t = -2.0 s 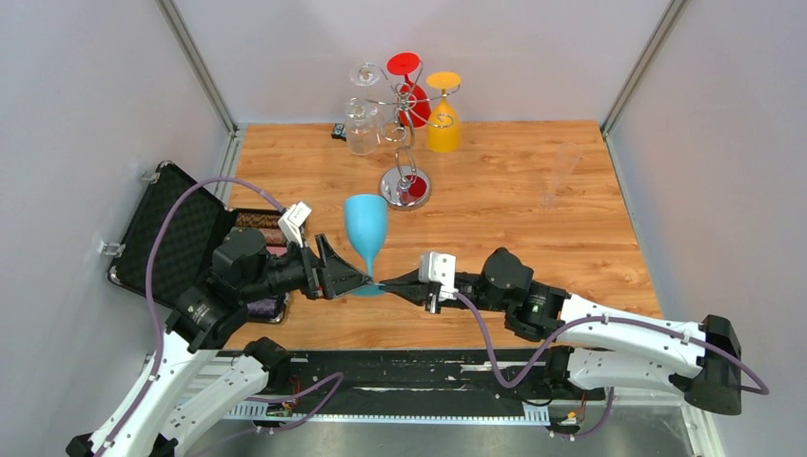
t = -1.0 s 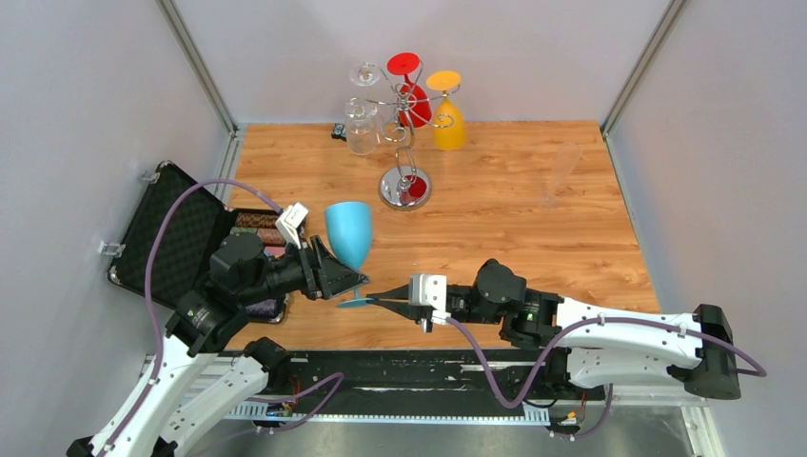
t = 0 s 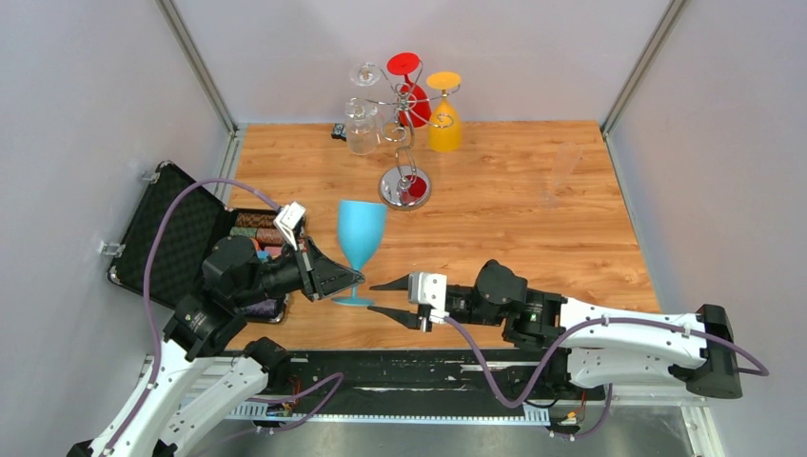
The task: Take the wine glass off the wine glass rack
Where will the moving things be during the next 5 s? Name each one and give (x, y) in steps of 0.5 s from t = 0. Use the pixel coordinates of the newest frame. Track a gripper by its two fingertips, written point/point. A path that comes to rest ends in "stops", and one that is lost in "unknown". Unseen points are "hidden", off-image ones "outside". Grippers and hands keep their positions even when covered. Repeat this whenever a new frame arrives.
blue wine glass: (359, 244) (358, 260) (354, 287) (352, 299) (351, 307) (353, 309) (371, 302) (418, 278) (470, 250) (519, 235) (557, 227)
robot's left gripper: (364, 275)/(364, 275) (359, 290)/(359, 290) (348, 319)/(348, 319) (342, 332)/(342, 332) (341, 338)/(341, 338) (341, 340)/(341, 340) (335, 323)/(345, 345) (332, 313)/(347, 338) stops
robot's right gripper: (368, 307)/(370, 289) (385, 292)/(395, 258) (379, 266)/(389, 235) (379, 291)/(380, 264) (374, 310)/(372, 294) (371, 308)/(370, 306) (380, 315)/(379, 314) (428, 286)/(428, 285) (471, 246)/(472, 246) (514, 224)/(516, 224) (544, 213)/(546, 213)

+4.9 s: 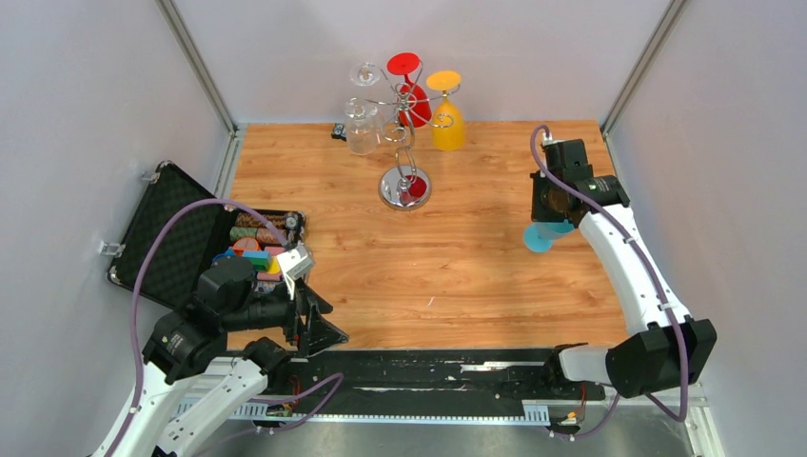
blue wine glass: (552, 228) (566, 225) (571, 223) stops
robot's right gripper: (538, 215)/(540, 215) (555, 209)/(556, 209) (559, 208)/(561, 209) (561, 185)/(575, 189) (540, 148)/(558, 154) (497, 123)/(512, 129) (462, 124)/(473, 133) (446, 118)/(454, 130) (440, 115)/(444, 126) stops

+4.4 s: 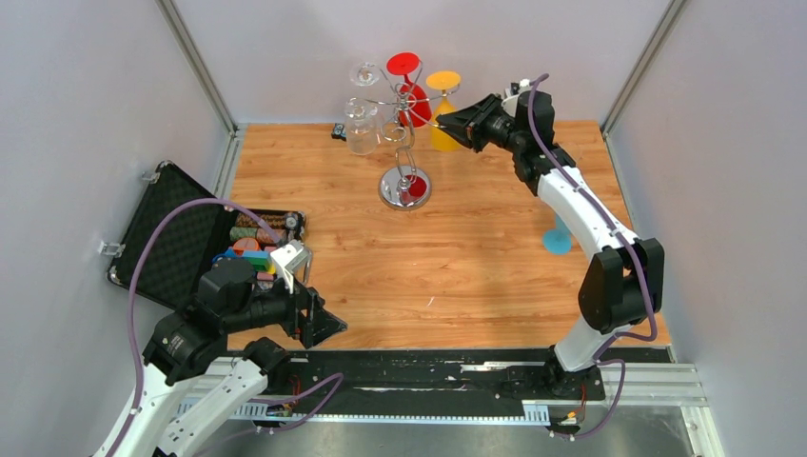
chrome wine glass rack: (405, 148) (405, 148) (408, 150) (414, 154) (427, 164) (441, 179) (453, 192) (458, 195) stops
clear wine glass: (361, 128) (361, 128) (362, 128) (368, 131) (376, 143) (387, 160) (400, 174) (409, 173) (418, 169) stops
red wine glass: (411, 95) (411, 95) (416, 97) (425, 99) (437, 109) (452, 124) (469, 138) (480, 142) (490, 145) stops
yellow wine glass: (446, 116) (446, 116) (449, 119) (457, 125) (468, 137) (482, 152) (497, 169) (506, 177) (515, 183) stops
clear slender flute glass: (375, 101) (375, 101) (378, 103) (385, 106) (396, 116) (410, 132) (424, 145) (435, 146) (445, 144) stops
robot's left gripper: (325, 302)/(347, 323) (325, 302)/(347, 321) (323, 300)/(346, 318) (321, 299)/(344, 317) (319, 300)/(342, 319) (319, 301)/(341, 318) (315, 302)/(337, 319) (315, 302)/(336, 319) (315, 302)/(336, 320) (324, 291)/(346, 307) (334, 265)/(359, 277)
robot's right gripper: (440, 117)/(441, 121) (441, 118)/(441, 120) (443, 122)/(443, 124) (448, 126)/(448, 128) (458, 140)/(458, 142) (473, 165)/(473, 167) (485, 184)/(485, 186) (493, 190)/(493, 193) (496, 190)/(496, 195) (496, 193)/(498, 205) (498, 198)/(505, 210)

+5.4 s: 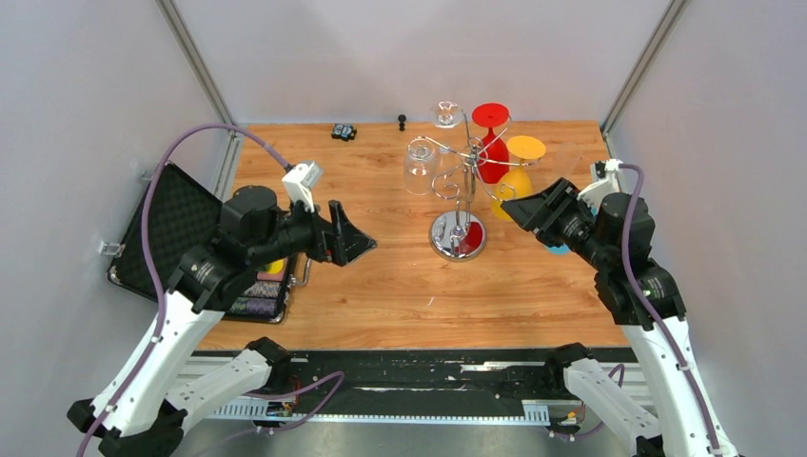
robot's left gripper: (347, 233)/(375, 241) (367, 184)/(393, 187) (387, 165)/(407, 165) (403, 154)/(417, 153) (407, 146)/(419, 146) (408, 143)/(419, 142) stops
robot's right gripper: (504, 203)/(516, 212) (511, 206)/(527, 210) (515, 210)/(533, 211) (519, 212)/(537, 213) stops

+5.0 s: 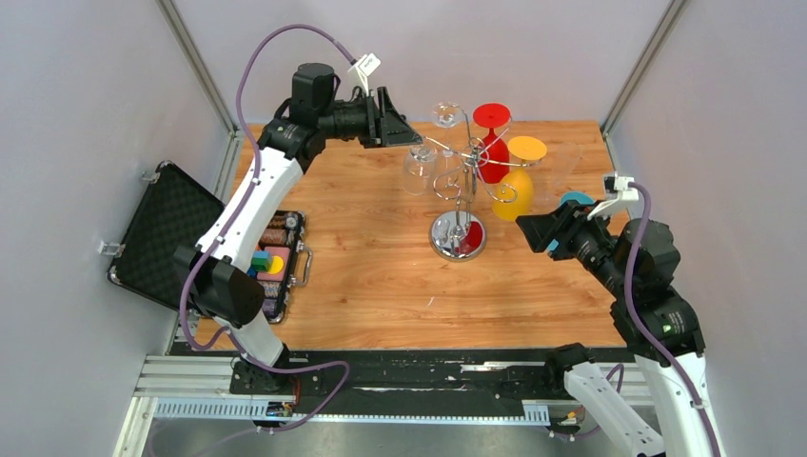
robot's left gripper: (412, 141)/(422, 139) (413, 143)/(423, 141) (416, 146)/(424, 143) (418, 149)/(424, 147) (418, 151)/(421, 150) (420, 149)/(420, 149) (419, 148)/(419, 148) (417, 147)/(417, 147) (407, 141)/(407, 141) (405, 137)/(405, 137) (417, 130)/(417, 130)
robot's right gripper: (518, 217)/(537, 217) (509, 198)/(526, 202) (499, 187)/(515, 195) (496, 180)/(510, 189) (495, 183)/(509, 192) (499, 185)/(513, 193) stops

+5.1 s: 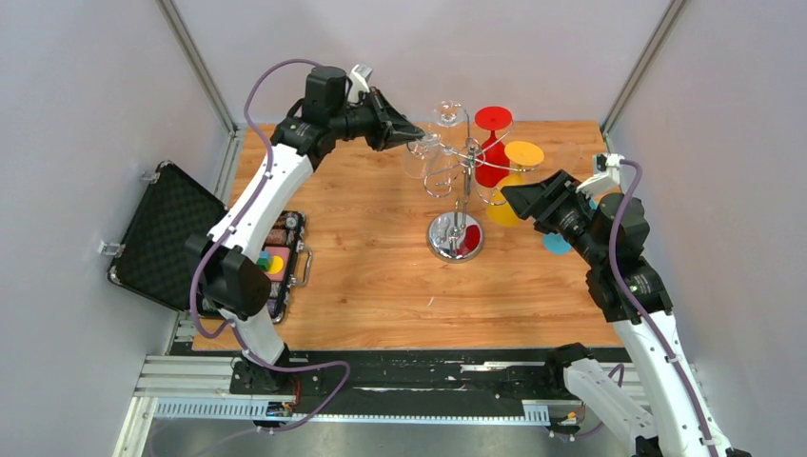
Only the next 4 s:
clear wine glass: (420, 155) (426, 166) (418, 174) (402, 178) (393, 204) (391, 230) (385, 237) (379, 232) (373, 224)
robot's left gripper: (422, 133)/(422, 133) (429, 146)/(429, 146) (420, 153)/(420, 153) (403, 160)/(403, 160) (387, 197)/(387, 197) (388, 236)/(388, 236) (386, 259)/(386, 259) (381, 255)/(381, 255) (373, 254)/(373, 254)
robot's right gripper: (504, 188)/(518, 195) (504, 188)/(519, 195) (505, 188)/(524, 194) (508, 194)/(530, 195) (487, 208)/(503, 204) (446, 230)/(461, 225) (423, 238)/(440, 237) (407, 234)/(423, 236) (385, 235)/(399, 239)

